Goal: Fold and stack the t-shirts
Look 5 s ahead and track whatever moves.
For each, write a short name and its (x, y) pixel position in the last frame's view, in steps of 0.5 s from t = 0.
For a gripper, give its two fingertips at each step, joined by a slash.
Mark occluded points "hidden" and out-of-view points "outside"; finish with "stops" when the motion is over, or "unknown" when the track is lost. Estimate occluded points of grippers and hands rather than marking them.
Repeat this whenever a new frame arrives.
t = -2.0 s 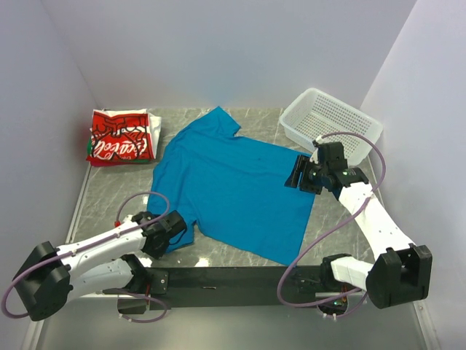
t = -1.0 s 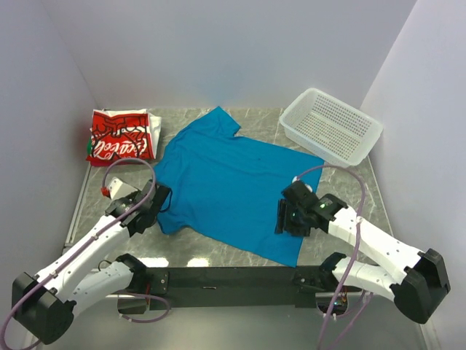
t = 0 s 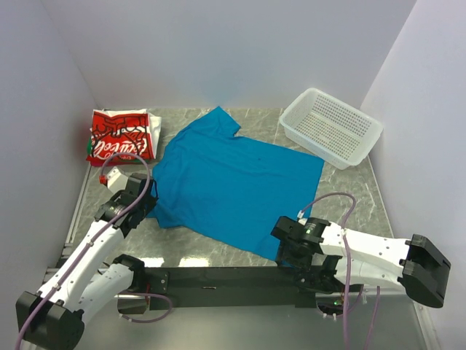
blue t-shirt: (233, 186) (233, 186) (233, 186) (232, 186) (232, 189) (232, 186) (234, 181) (235, 177) stops
robot's left gripper: (149, 200)/(149, 200) (149, 201)/(149, 201) (149, 201)/(149, 201) (148, 202)/(148, 202) (148, 204)/(148, 204) (168, 177)/(168, 177) (185, 155)/(185, 155) (194, 142)/(194, 142) (196, 138)/(196, 138) (190, 139)/(207, 142) (151, 150)/(174, 148)
robot's right gripper: (280, 265)/(295, 270) (282, 261)/(297, 267) (289, 256)/(299, 260) (289, 257)/(289, 257) (281, 266)/(281, 266) (285, 246)/(285, 246) (290, 234)/(290, 234) (294, 223)/(294, 223) (297, 220)/(297, 220) (300, 219)/(300, 219) (301, 215)/(312, 217)

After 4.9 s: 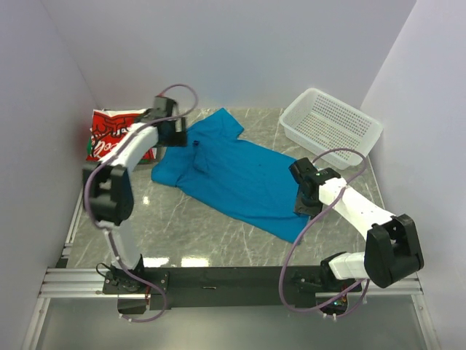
robot's left gripper: (160, 146)/(183, 146) (129, 179)/(151, 171) (143, 179)/(157, 172) (148, 182)/(161, 175) (153, 186)/(161, 182) (157, 181)/(157, 181) (154, 178)/(154, 178) (147, 179)/(148, 178) (142, 175)/(160, 171) (177, 164)/(194, 160) (187, 174)/(199, 171)
robot's right gripper: (301, 215)/(311, 218) (297, 221)/(309, 224) (293, 231)/(305, 235) (291, 236)/(303, 239) (290, 237)/(301, 240) (296, 241)/(296, 241) (301, 239)/(301, 239) (304, 237)/(304, 237) (300, 238)/(314, 241) (292, 226)/(311, 231) (290, 227)/(309, 232)

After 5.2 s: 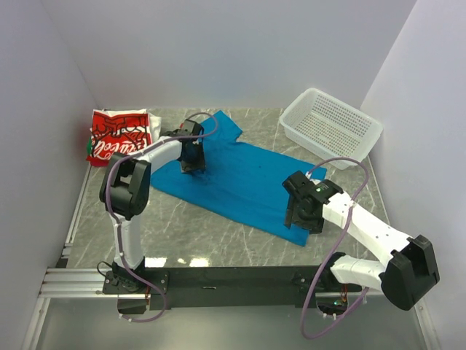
robot's left gripper: (193, 174)/(203, 172) (205, 168)/(215, 166) (217, 170)/(226, 168) (206, 166)/(215, 165) (209, 167)/(216, 167) (210, 169)/(215, 169) (213, 168)/(213, 168) (219, 165)/(219, 165) (206, 163)/(227, 163) (187, 172)/(208, 168) (179, 175)/(200, 169)
robot's right gripper: (290, 227)/(309, 232) (291, 231)/(309, 235) (292, 236)/(310, 240) (289, 234)/(307, 239) (288, 234)/(305, 238) (288, 235)/(305, 239) (288, 235)/(305, 239) (287, 236)/(305, 240) (287, 236)/(305, 240) (279, 218)/(297, 221) (273, 213)/(291, 215)

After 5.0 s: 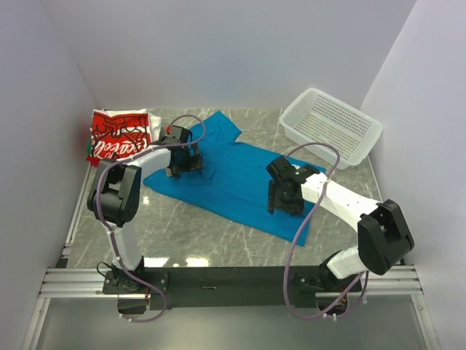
robot's left gripper: (179, 175)/(200, 169) (177, 176)/(198, 170) (192, 152)/(212, 149) (206, 168)/(213, 168) (208, 170)/(211, 170) (210, 170)/(210, 170) (214, 169)/(214, 169) (209, 170)/(224, 171) (215, 138)/(235, 137) (183, 168)/(202, 165) (180, 175)/(199, 171)
robot's right gripper: (273, 213)/(291, 215) (274, 224)/(292, 225) (274, 220)/(291, 222) (273, 207)/(290, 212) (277, 215)/(294, 220) (277, 216)/(294, 221) (278, 217)/(295, 222) (280, 220)/(297, 225) (283, 200)/(301, 206) (278, 195)/(295, 199) (278, 209)/(293, 213)

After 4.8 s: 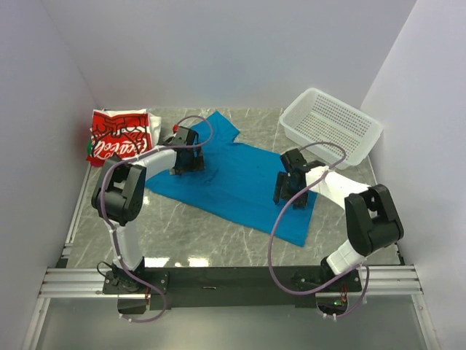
blue t-shirt: (232, 180) (231, 188) (229, 200) (229, 208) stops
robot's left gripper: (181, 173)/(200, 170) (176, 184)/(195, 178) (173, 197)/(192, 190) (170, 207)/(191, 199) (190, 147)/(212, 140) (185, 134)/(205, 127) (187, 141)/(207, 135) (188, 137)/(209, 131) (192, 140)/(211, 134) (191, 137)/(208, 131) (194, 139)/(205, 135)
robot's right gripper: (277, 203)/(293, 207) (277, 213)/(293, 216) (277, 228)/(293, 231) (280, 232)/(296, 236) (285, 204)/(302, 210) (307, 193)/(323, 201) (311, 185)/(325, 191) (314, 183)/(320, 186) (315, 186)/(315, 187) (310, 188)/(310, 188) (308, 188)/(308, 188)

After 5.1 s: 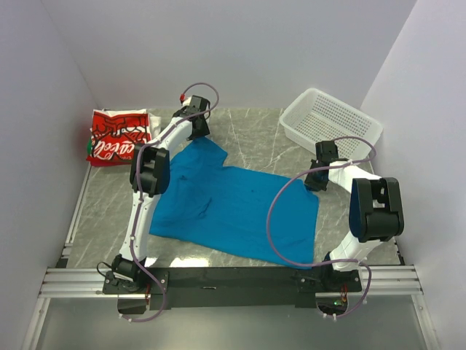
blue t-shirt: (229, 209) (229, 209) (229, 209) (228, 210) (226, 212) (225, 217) (225, 220) stops
robot's left gripper: (194, 139)/(204, 136) (198, 138)/(198, 138) (196, 142)/(196, 142) (187, 143)/(187, 143) (177, 157)/(177, 157) (165, 166)/(165, 166) (154, 180)/(154, 180) (151, 185)/(151, 185) (138, 186)/(150, 181) (149, 180)/(164, 173) (162, 181)/(178, 175)
robot's right gripper: (308, 188)/(308, 188) (306, 188)/(306, 188) (306, 189)/(306, 189) (308, 188)/(308, 188) (305, 202)/(305, 202) (309, 213)/(309, 213) (313, 219)/(313, 219) (314, 224)/(314, 224) (312, 228)/(318, 229) (298, 217)/(311, 220) (254, 204)/(266, 205)

